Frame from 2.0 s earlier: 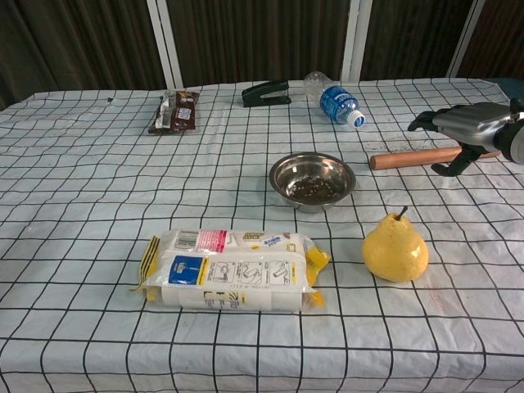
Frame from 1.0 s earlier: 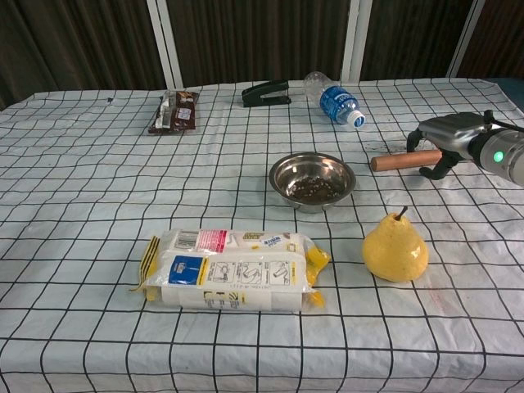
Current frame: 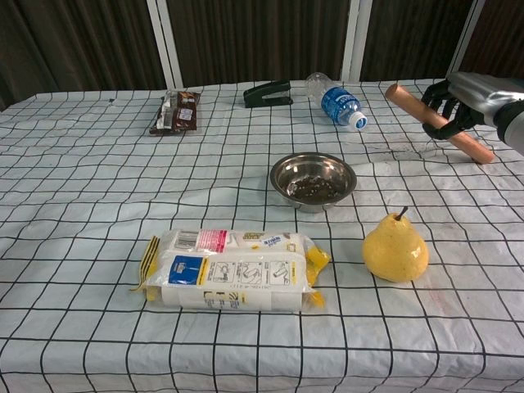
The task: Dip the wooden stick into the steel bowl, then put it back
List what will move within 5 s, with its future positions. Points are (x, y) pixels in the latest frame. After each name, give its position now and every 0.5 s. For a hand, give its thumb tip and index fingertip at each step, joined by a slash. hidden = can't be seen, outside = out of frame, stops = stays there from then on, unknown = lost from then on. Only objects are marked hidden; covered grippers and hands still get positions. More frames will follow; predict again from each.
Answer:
wooden stick: (440, 124) (442, 98) (461, 99) (474, 122) (480, 126) (480, 124) (487, 126) (496, 128) (493, 127) (496, 128) (489, 103)
five-fingered robot hand: (424, 126)/(424, 103) (434, 88)/(434, 78) (460, 83)/(453, 81) (474, 104)/(464, 101) (471, 96)/(452, 98) (474, 84)/(451, 98) (478, 76)/(467, 93) (478, 71)/(471, 90) (479, 60)/(469, 90) (477, 67)/(470, 89) (474, 53)/(464, 62)

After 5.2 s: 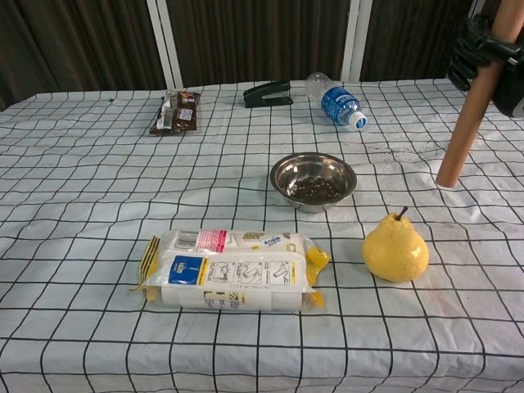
wooden stick: (482, 87) (333, 66) (305, 93) (298, 114) (303, 127) (296, 114) (292, 122) (297, 86) (393, 58) (471, 108) (478, 155)
five-fingered robot hand: (472, 38)/(458, 44) (300, 34)/(296, 29) (272, 72)/(267, 62) (267, 91)/(262, 82) (272, 105)/(267, 95) (266, 93)/(261, 83) (258, 102)/(254, 91) (264, 61)/(260, 50) (353, 55)/(344, 40) (422, 119)/(419, 98) (433, 173)/(422, 139)

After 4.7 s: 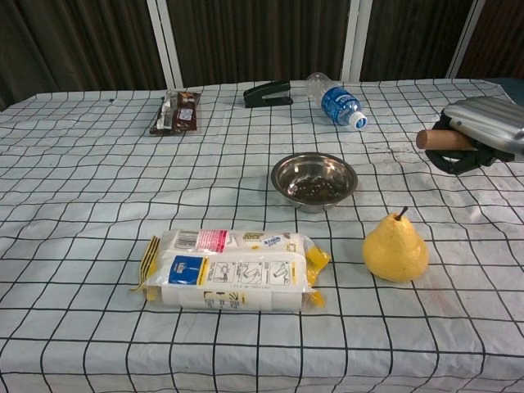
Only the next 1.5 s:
wooden stick: (481, 145) (476, 161) (450, 171) (415, 172)
five-fingered robot hand: (431, 156)/(433, 131) (435, 185)/(415, 145) (441, 186)/(410, 133) (448, 160)/(419, 102)

